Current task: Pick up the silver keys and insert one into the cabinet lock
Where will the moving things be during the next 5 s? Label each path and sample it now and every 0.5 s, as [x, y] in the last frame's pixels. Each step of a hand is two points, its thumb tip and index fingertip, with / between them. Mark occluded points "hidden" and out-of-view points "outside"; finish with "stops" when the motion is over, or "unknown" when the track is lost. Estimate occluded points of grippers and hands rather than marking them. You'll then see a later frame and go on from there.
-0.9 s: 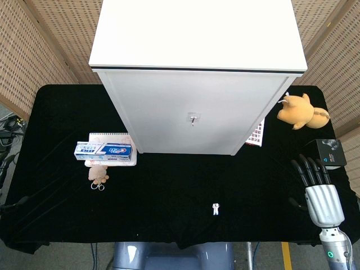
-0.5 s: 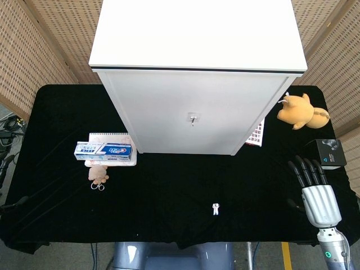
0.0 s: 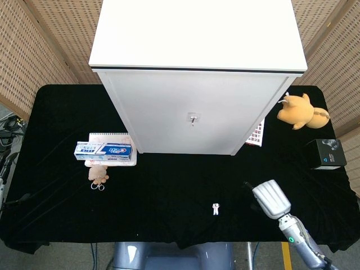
right robot hand: [252, 206]/[245, 185] [228, 214]/[221, 202] [220, 211]/[215, 205] [218, 210]/[214, 204] [217, 209]/[214, 204] [217, 208]/[214, 204] [216, 207]/[214, 204] [215, 207]/[213, 204] [212, 201]/[208, 196] [208, 186]/[203, 182] [200, 165]/[196, 160]

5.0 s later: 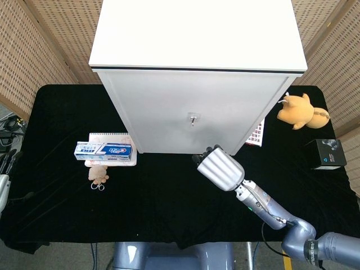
right robot hand: [200, 165]/[196, 160] [191, 140]/[187, 135] [187, 136]/[182, 131] [184, 134]/[179, 129] [188, 132]/[184, 127] [191, 130]/[187, 126] [194, 130]/[190, 125] [195, 129]/[192, 125] [196, 130]/[191, 124] [207, 137]/[200, 127] [223, 146]/[216, 133]

